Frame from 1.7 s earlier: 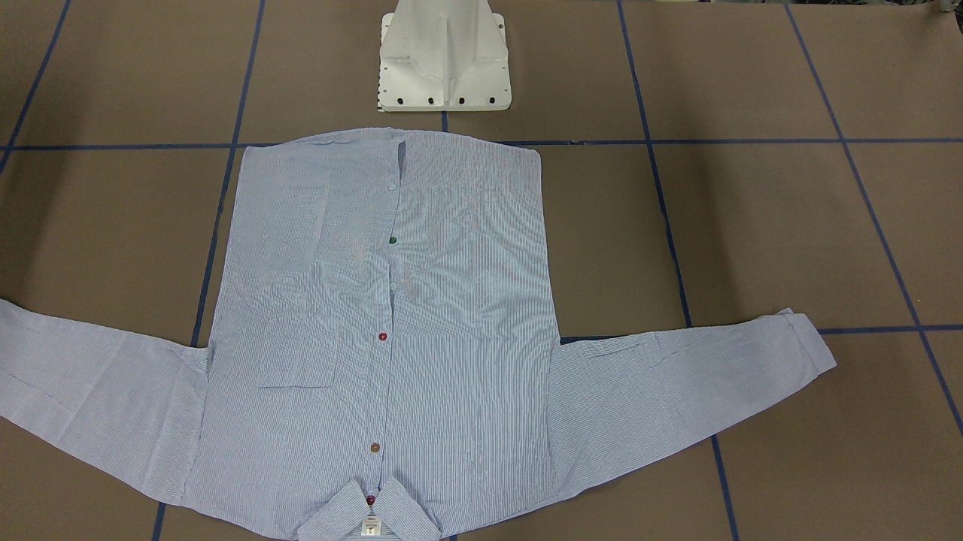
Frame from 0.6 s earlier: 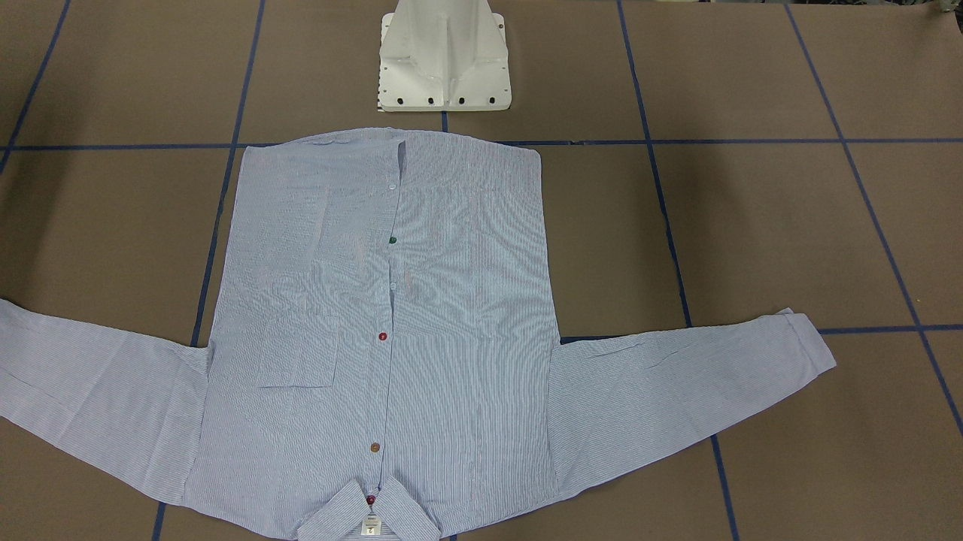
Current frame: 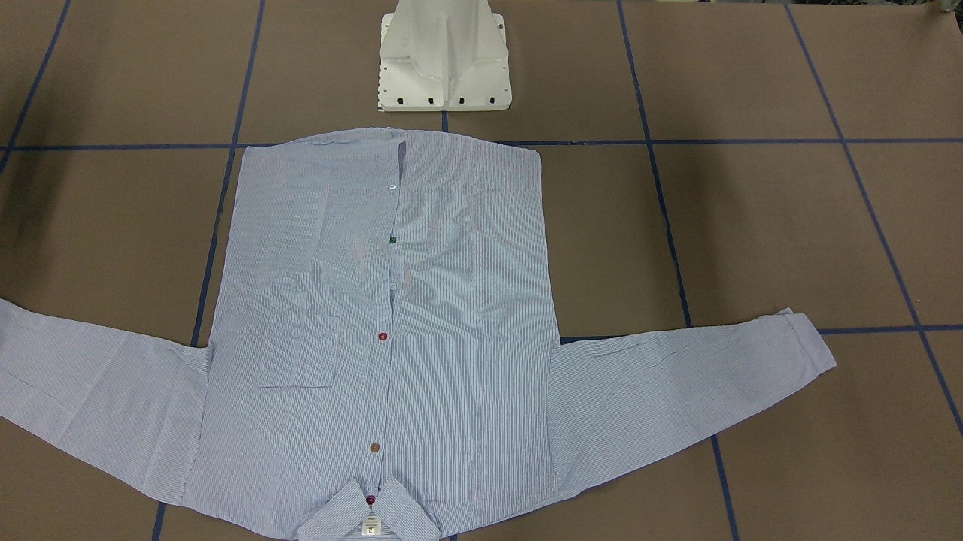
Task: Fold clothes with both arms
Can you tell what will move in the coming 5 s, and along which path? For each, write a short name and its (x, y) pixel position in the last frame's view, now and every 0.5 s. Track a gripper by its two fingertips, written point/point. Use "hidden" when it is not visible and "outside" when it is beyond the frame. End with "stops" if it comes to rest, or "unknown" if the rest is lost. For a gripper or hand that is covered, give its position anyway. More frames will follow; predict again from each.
light blue striped shirt: (387, 352) (387, 352) (387, 352) (387, 352) (387, 352) (387, 352) (388, 352) (389, 352) (396, 351) (412, 349) (423, 347)
robot's right gripper: outside outside outside outside outside outside outside outside (17, 321)/(16, 321) (187, 338)/(186, 339) (308, 352)/(307, 352)

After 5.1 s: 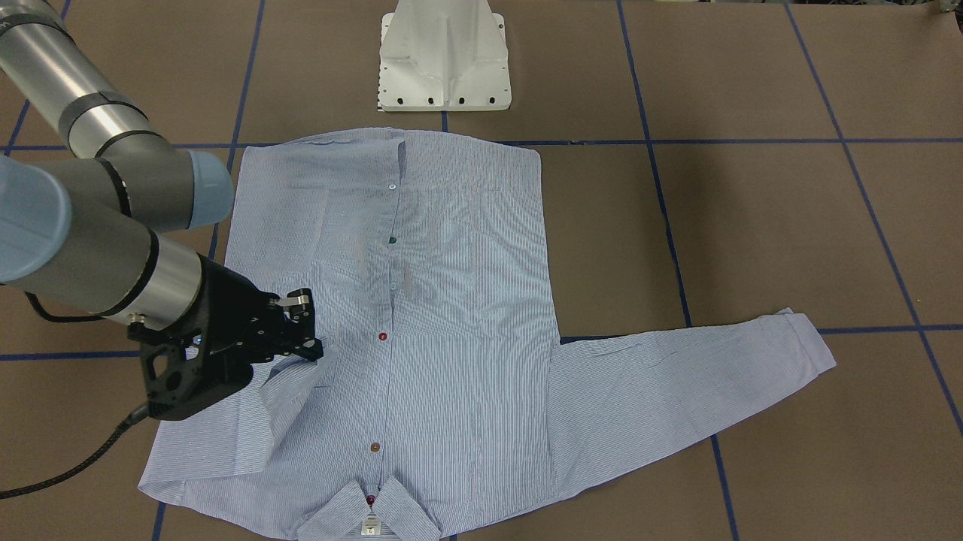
robot's left gripper: outside outside outside outside outside outside outside/(957, 264) (910, 292)/(870, 292) (836, 309)/(805, 317) (819, 320)/(792, 329) (815, 326)/(799, 332)
robot's right gripper: (317, 352)/(317, 352) (375, 346)/(374, 346) (416, 352)/(415, 352) (443, 349)/(443, 349) (484, 341)/(472, 348) (525, 324)/(473, 348) (512, 316)/(451, 334) (412, 325)/(347, 340) (294, 315)/(225, 333) (224, 298)/(153, 317) (221, 295)/(150, 313)

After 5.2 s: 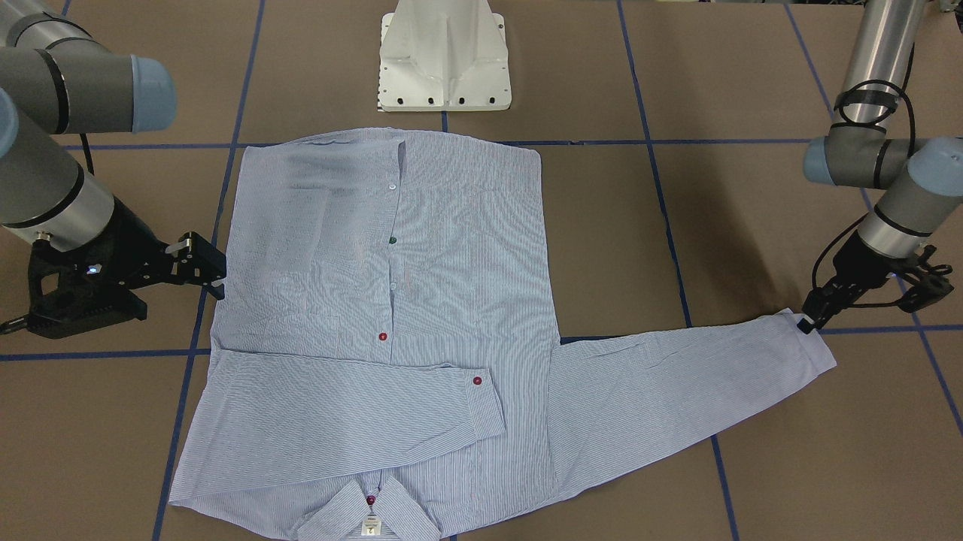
light blue striped shirt: (435, 346) (435, 346) (434, 346) (431, 346) (414, 343) (397, 341) (380, 338) stops
robot's left gripper: (813, 327)/(801, 332) (805, 329)/(805, 329) (790, 323)/(790, 323) (753, 322)/(752, 323) (660, 339)/(660, 339) (506, 357)/(505, 357) (396, 328)/(395, 328) (366, 306)/(365, 306) (348, 310)/(347, 310) (318, 294)/(315, 294) (316, 273)/(275, 272)
robot's right gripper: (221, 294)/(150, 313) (220, 294)/(149, 312) (197, 279)/(127, 297) (154, 253)/(86, 270) (108, 228)/(41, 240) (40, 219)/outside (26, 217)/outside (25, 218)/outside (25, 221)/outside (29, 223)/outside (45, 234)/outside

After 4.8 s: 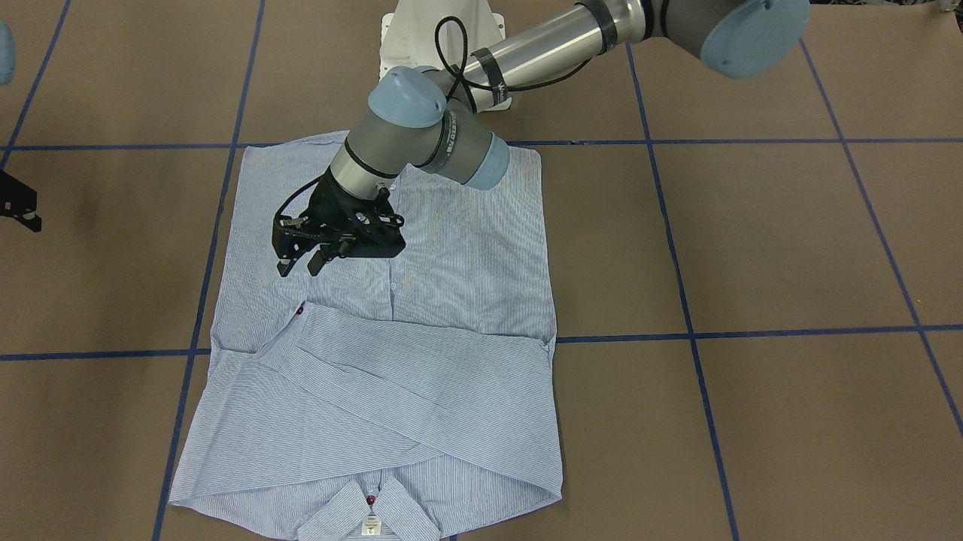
robot's left gripper: (308, 275)/(286, 276) (338, 283)/(283, 280) (404, 271)/(349, 270) (489, 233)/(437, 229) (522, 222)/(472, 218) stops
robot's right gripper: (37, 226)/outside (53, 237)/outside (109, 226)/(52, 236) (155, 194)/(104, 200) (235, 168)/(187, 170) (262, 156)/(217, 157) (263, 159)/(224, 160) (269, 160)/(233, 160) stops

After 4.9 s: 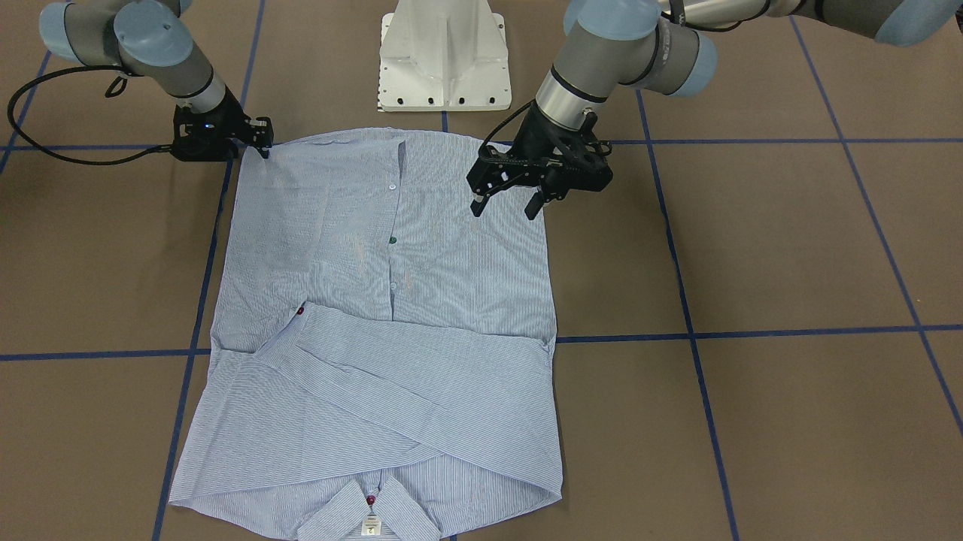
robot's left gripper: (525, 219)/(475, 215) (526, 219)/(476, 216) (527, 221)/(478, 217) (528, 222)/(479, 219) (541, 218)/(494, 216) (540, 181)/(498, 184) (540, 159)/(502, 167) (539, 155)/(504, 164) (539, 158)/(510, 166) (541, 159)/(514, 167) (533, 161)/(519, 165)
robot's right gripper: (267, 156)/(239, 156) (266, 158)/(239, 158) (264, 159)/(240, 159) (254, 159)/(252, 159) stops

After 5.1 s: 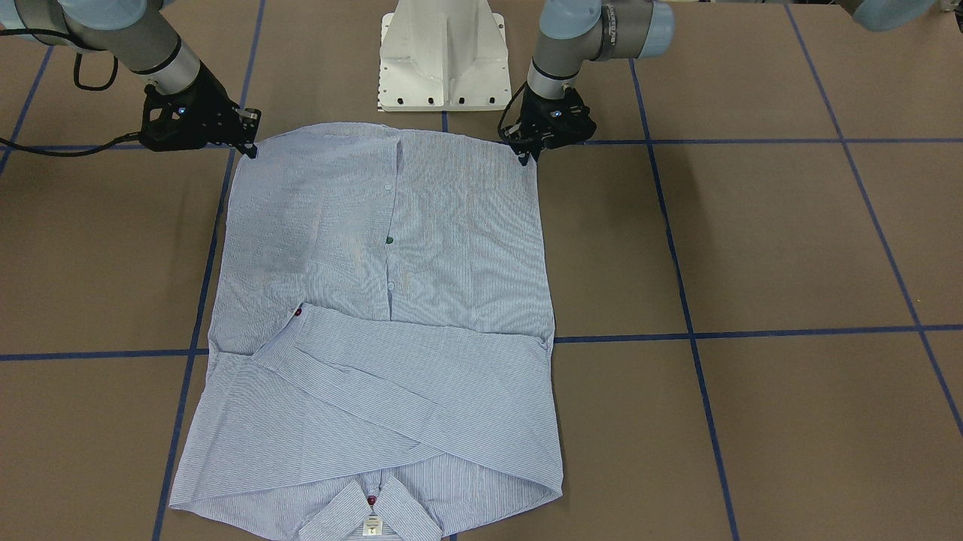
light blue striped shirt: (375, 335) (375, 335) (375, 335) (382, 322) (388, 309) (390, 307) (390, 308) (390, 308) (396, 286) (403, 264) (408, 255)
robot's left gripper: (532, 162)/(520, 165) (526, 163)/(526, 163) (534, 140)/(533, 140) (542, 120)/(541, 120) (545, 124)/(544, 124) (548, 129)/(547, 129) (548, 131)/(547, 131) (547, 131)/(546, 131) (542, 111)/(542, 111) (541, 69)/(540, 69) (540, 40)/(540, 40)
robot's right gripper: (255, 156)/(254, 156) (254, 156)/(253, 156) (251, 147)/(250, 148) (246, 130)/(245, 130) (243, 131)/(242, 131) (239, 136)/(238, 136) (235, 142)/(234, 142) (233, 141)/(232, 141) (233, 120)/(232, 121) (238, 85)/(237, 85) (240, 70)/(239, 71)

